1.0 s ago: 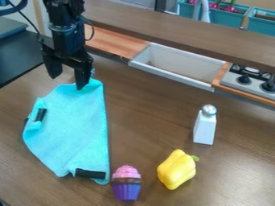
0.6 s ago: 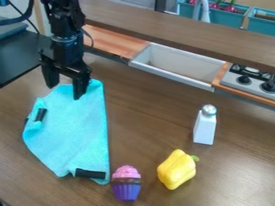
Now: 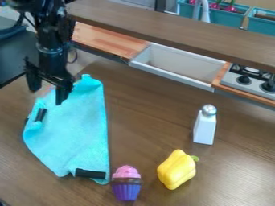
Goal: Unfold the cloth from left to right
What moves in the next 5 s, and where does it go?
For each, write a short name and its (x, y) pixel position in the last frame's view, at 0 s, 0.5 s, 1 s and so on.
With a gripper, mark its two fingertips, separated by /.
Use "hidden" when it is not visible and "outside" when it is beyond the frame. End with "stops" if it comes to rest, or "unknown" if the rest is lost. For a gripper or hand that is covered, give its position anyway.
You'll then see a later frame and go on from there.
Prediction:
turquoise cloth: (71, 130) (71, 130) (71, 130) (71, 130) (70, 130) (70, 131) (71, 131) (73, 130) (75, 126) (79, 123) (86, 124)
black robot gripper: (34, 91)/(58, 105) (26, 103)/(50, 115) (23, 105)/(46, 118) (25, 112)/(45, 124) (29, 116)/(39, 121) (35, 115)/(39, 117) (52, 95)/(56, 95) (83, 85)/(87, 86) (105, 71)/(109, 71) (125, 65)/(129, 65) (136, 71)/(140, 71)

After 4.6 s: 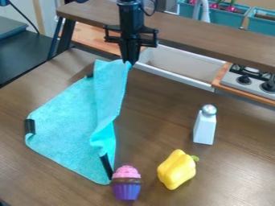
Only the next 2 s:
turquoise cloth: (80, 123) (87, 124) (94, 125) (99, 126) (103, 126)
black robot gripper: (128, 65)/(132, 65) (138, 72)/(142, 73) (148, 80)/(152, 80) (149, 90)/(160, 91) (144, 102)/(167, 104)

